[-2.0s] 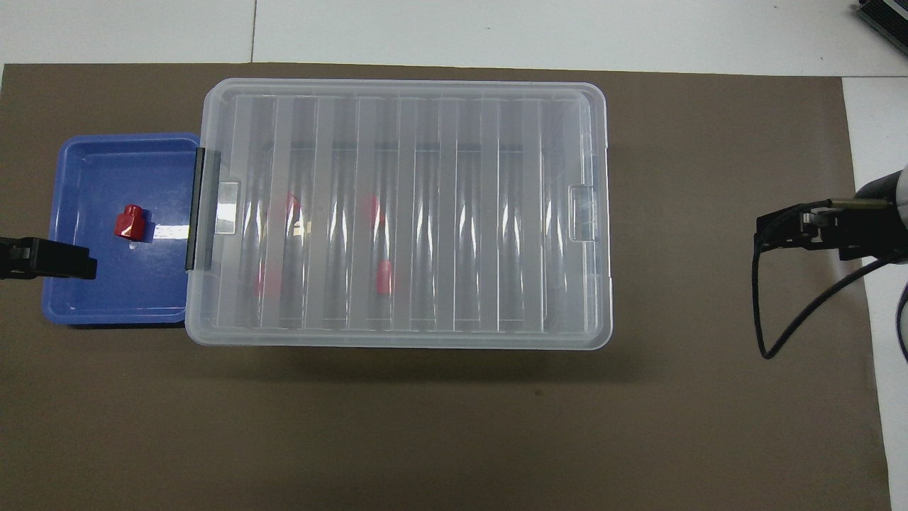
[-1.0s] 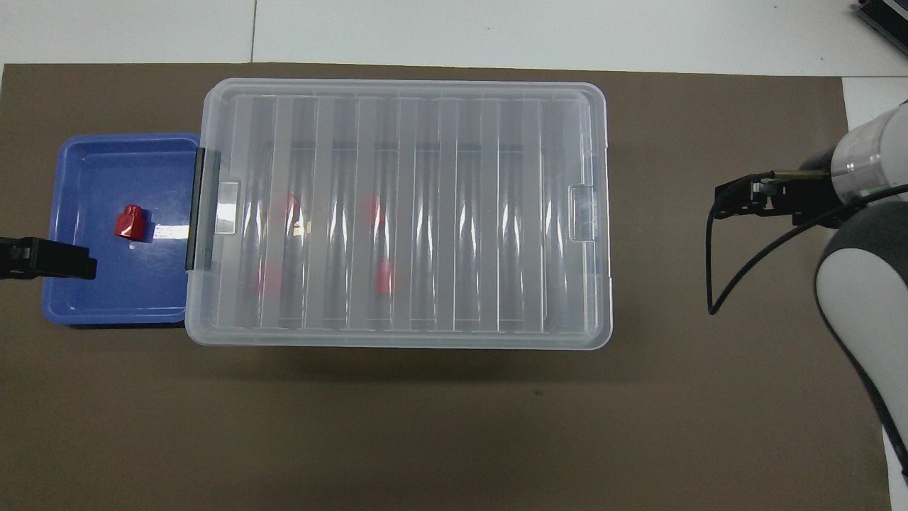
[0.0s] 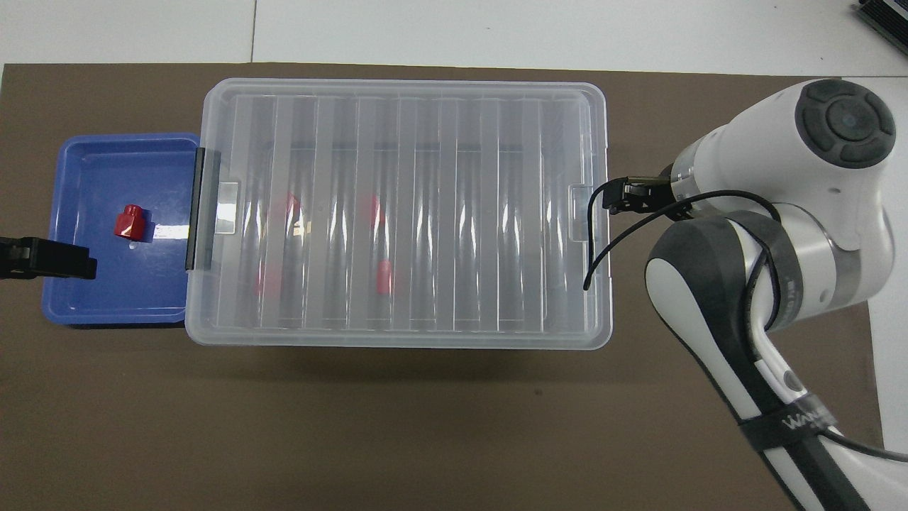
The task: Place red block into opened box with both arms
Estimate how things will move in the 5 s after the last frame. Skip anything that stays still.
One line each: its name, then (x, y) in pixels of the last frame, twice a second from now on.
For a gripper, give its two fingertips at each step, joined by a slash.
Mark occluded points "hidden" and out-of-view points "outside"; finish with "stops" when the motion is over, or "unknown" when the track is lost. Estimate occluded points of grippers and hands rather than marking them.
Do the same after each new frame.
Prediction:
clear ribbed plastic lid: (402, 213) (402, 213) (404, 213) (450, 214) (501, 214) (573, 217) (584, 217) (576, 216) (573, 217) stops
robot's left gripper: (84, 267)/outside (84, 267)/outside (84, 267)/outside (84, 267)/outside (84, 267)/outside (84, 267)/outside (84, 267)/outside (81, 267)/outside (50, 240)/outside (103, 200)/(32, 201) (123, 212)/(65, 208)
robot's right gripper: (674, 214)/(615, 208) (645, 223)/(588, 217) (654, 229)/(597, 224) (699, 234)/(641, 231) (773, 228)/(716, 234) (820, 226)/(765, 244) (818, 225)/(764, 245) (796, 221)/(743, 244) (797, 217)/(744, 240) (788, 208)/(731, 227) (802, 213)/(735, 210)

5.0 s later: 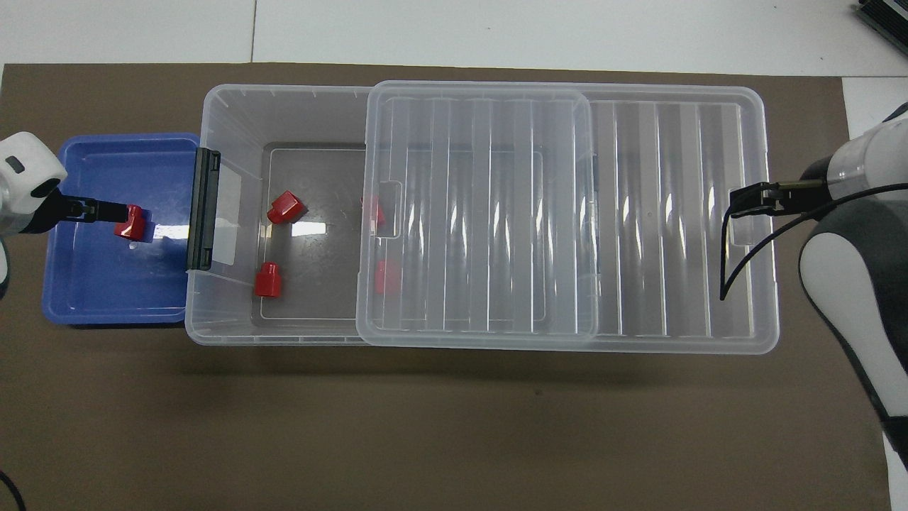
red block: (130, 223) (130, 223) (130, 223) (130, 222) (115, 217) (79, 207) (155, 203) (271, 203) (301, 227) (299, 248) (327, 254)
robot's left gripper: (123, 212)/(66, 208) (143, 222)/(91, 214) (142, 223)/(93, 216) (144, 225)/(93, 217) (133, 223)/(114, 219) (104, 211)/(85, 209) (147, 201)/(121, 206) (300, 184)/(277, 191) (297, 229)/(277, 235) (308, 242)/(290, 246) (337, 251)/(319, 254)
robot's right gripper: (802, 213)/(735, 210) (814, 215)/(743, 200) (799, 232)/(724, 216) (817, 231)/(741, 214) (818, 231)/(742, 214) (826, 230)/(749, 216) (838, 231)/(763, 214) (850, 238)/(775, 220) stops

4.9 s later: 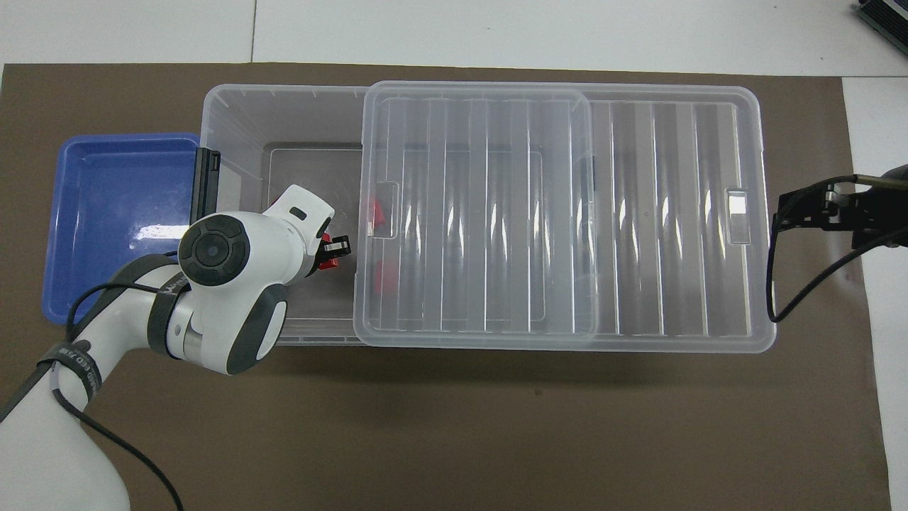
clear ribbed plastic lid: (563, 216) (563, 216) (563, 216) (563, 216) (563, 216) (563, 216) (519, 216) (467, 215) (435, 214) (425, 214) (410, 213)
robot's left gripper: (335, 249)/(317, 253) (335, 255)/(317, 257) (337, 254)/(314, 258) (333, 235)/(278, 245) (185, 216)/(102, 223) (21, 241)/outside (43, 244)/outside (80, 242)/outside (94, 238)/(17, 224) stops
robot's right gripper: (854, 239)/(778, 224) (850, 238)/(776, 223) (818, 226)/(788, 220) (815, 213)/(814, 213) (803, 199)/(802, 199) (775, 194)/(775, 194) (727, 192)/(727, 192) (667, 207)/(667, 207) (638, 208)/(638, 208) (627, 208)/(626, 208) (610, 210)/(610, 210)

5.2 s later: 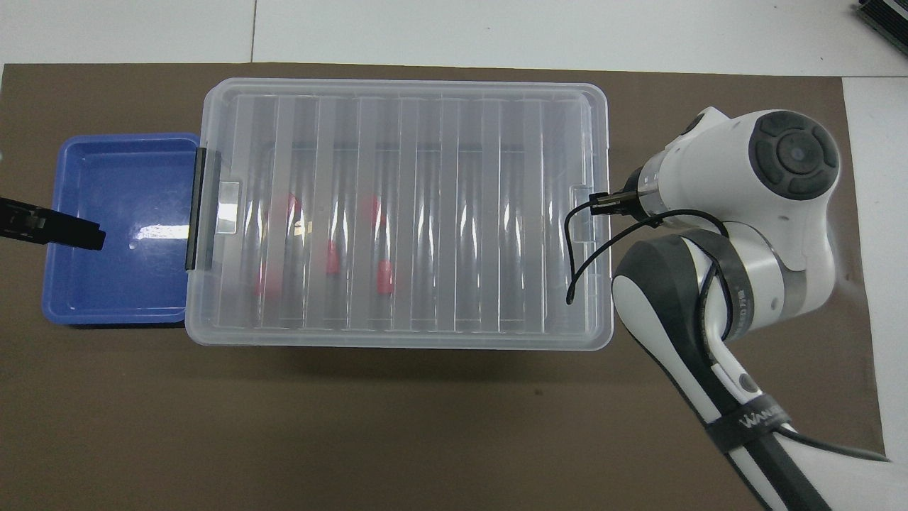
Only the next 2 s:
robot's right gripper: (611, 208)/(611, 208) (708, 207)/(691, 206) (818, 216)/(746, 206) (819, 227)/(745, 215) (818, 234)/(744, 222)

